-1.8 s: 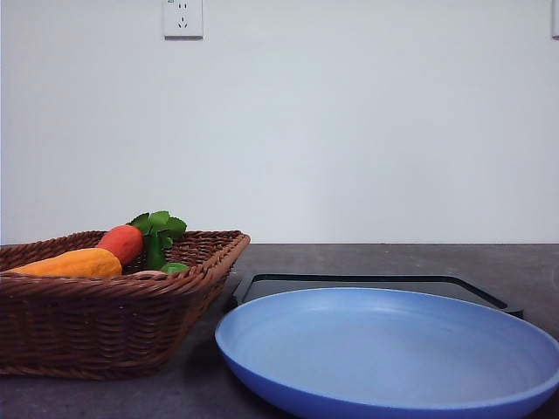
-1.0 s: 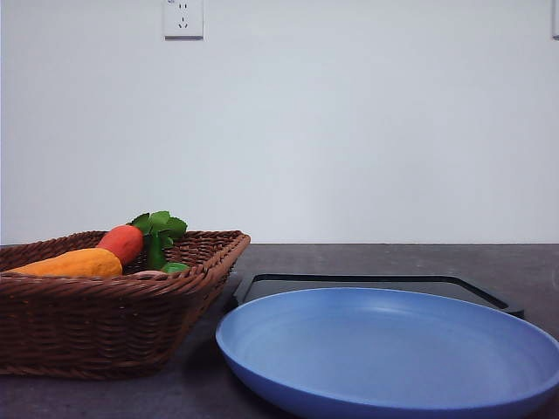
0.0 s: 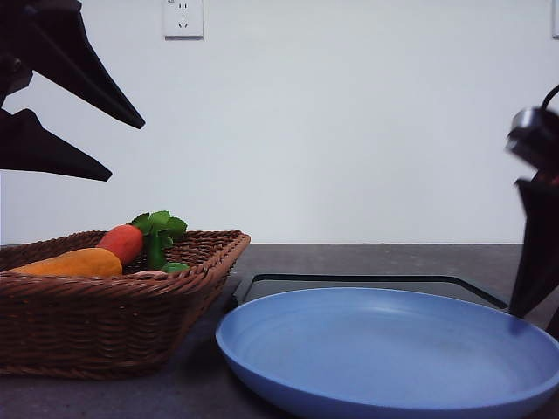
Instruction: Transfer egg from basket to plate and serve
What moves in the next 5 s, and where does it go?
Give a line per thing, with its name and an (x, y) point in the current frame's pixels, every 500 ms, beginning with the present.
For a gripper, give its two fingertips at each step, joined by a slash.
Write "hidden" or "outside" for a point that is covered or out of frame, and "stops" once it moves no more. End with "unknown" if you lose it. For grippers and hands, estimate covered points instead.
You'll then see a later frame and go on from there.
blue plate: (390, 354) (381, 351) (417, 304) (459, 243) (470, 224) (470, 224) (470, 226) (465, 229) (452, 233) (438, 237) (440, 262)
brown egg: (149, 293) (149, 293) (149, 293) (149, 293) (149, 293) hidden hidden (218, 161) (319, 178) (421, 196) (386, 229)
robot's left gripper: (118, 167)/(140, 129) (118, 168)/(140, 129) (116, 197)/(153, 151) (127, 271)/(172, 247) (142, 316)/(183, 298) (150, 312)/(174, 302) (136, 288)/(160, 277) (274, 82)/(295, 62) (434, 159)/(467, 144) (430, 196)/(490, 177) (376, 169)/(434, 140)
robot's right gripper: (512, 310)/(539, 327) (480, 350)/(480, 350) (513, 285)/(513, 285) outside outside outside outside outside (540, 212)/(540, 212) (553, 221)/(553, 221) outside

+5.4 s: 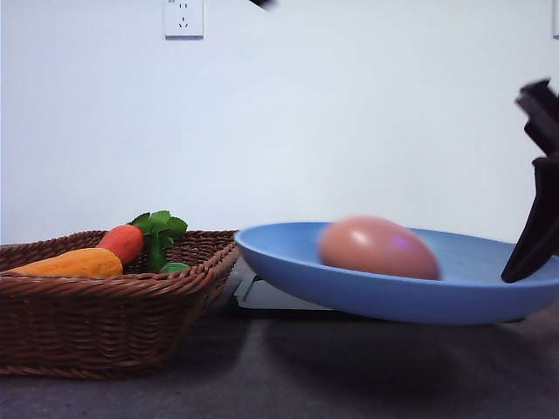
blue plate: (408, 273) (377, 249) (376, 282) stops
brown egg: (379, 254) (410, 244) (408, 277) (415, 277) stops
robot's left gripper: outside outside outside outside outside (70, 37)/(70, 37) (32, 90)/(32, 90) (28, 81)/(28, 81) outside outside outside
robot's right gripper: (501, 275)/(501, 275) (452, 253)/(452, 253) (444, 289)/(450, 293) (447, 261)/(467, 274) (486, 135)/(486, 135) (501, 67)/(501, 67) (522, 140)/(522, 140) stops

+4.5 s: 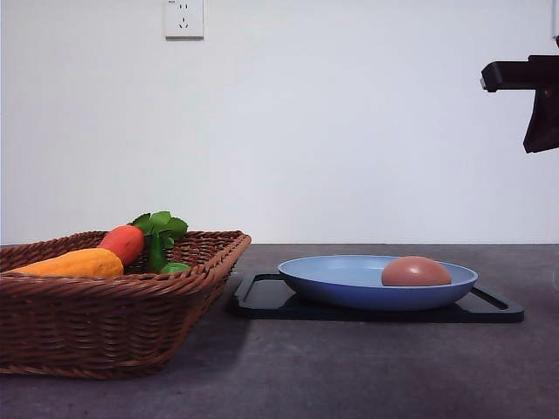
robot's right gripper: (520, 136)/(520, 136) (521, 136)/(521, 136) (521, 136)/(521, 136) (546, 113)/(546, 113) outside outside stops

